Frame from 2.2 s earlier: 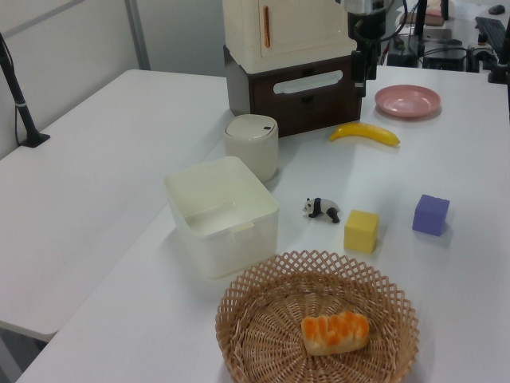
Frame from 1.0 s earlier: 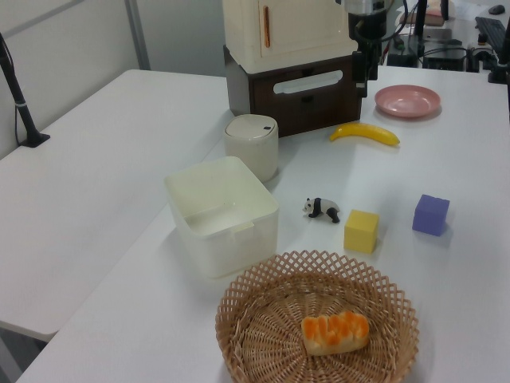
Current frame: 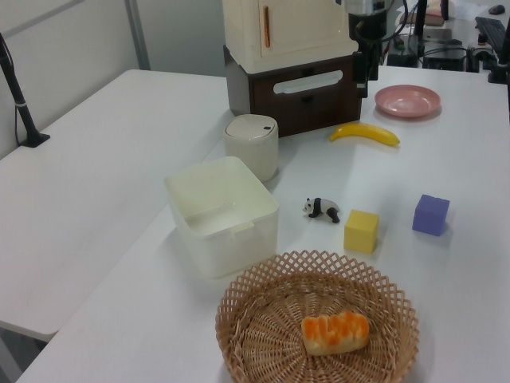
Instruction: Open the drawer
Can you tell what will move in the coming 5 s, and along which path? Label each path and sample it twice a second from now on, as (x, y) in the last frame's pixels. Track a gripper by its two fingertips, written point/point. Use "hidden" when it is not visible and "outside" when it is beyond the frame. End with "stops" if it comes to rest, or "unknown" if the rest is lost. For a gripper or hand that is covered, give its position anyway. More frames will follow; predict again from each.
gripper: (373, 80)/(363, 96) (380, 82)/(370, 98) (380, 83)/(371, 99) (368, 84)/(357, 100) (356, 75)/(347, 93) (343, 70)/(341, 90) (338, 74)/(335, 93) (338, 75)/(335, 94) (323, 64)/(322, 86) (322, 64)/(322, 86) (310, 79)/(313, 101)

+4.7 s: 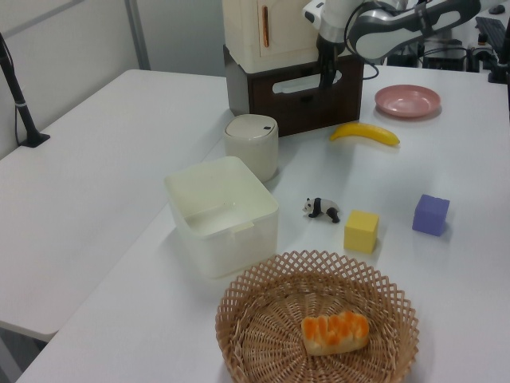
dark brown drawer with white handle: (307, 81) (307, 81) (307, 82) (307, 83) (309, 85) (311, 88) stops
gripper: (320, 65)/(322, 87) (308, 82)/(312, 104) (308, 85)/(310, 93) (308, 86)/(309, 90) (312, 87)/(313, 92) (315, 91)/(315, 93) (317, 90)/(320, 97) (317, 84)/(319, 95) (313, 93)/(315, 102) (313, 93)/(314, 98) (316, 98)/(317, 102)

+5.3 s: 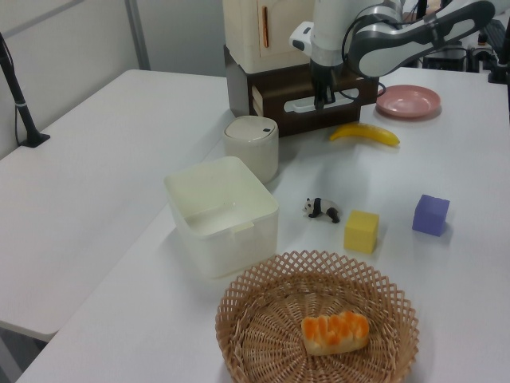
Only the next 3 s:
gripper: (318, 103)/(319, 106) (320, 113)/(321, 117) (341, 89)/(339, 108) (350, 87)/(339, 104) (361, 88)/(350, 104) (361, 80)/(351, 96) (364, 75)/(353, 91)

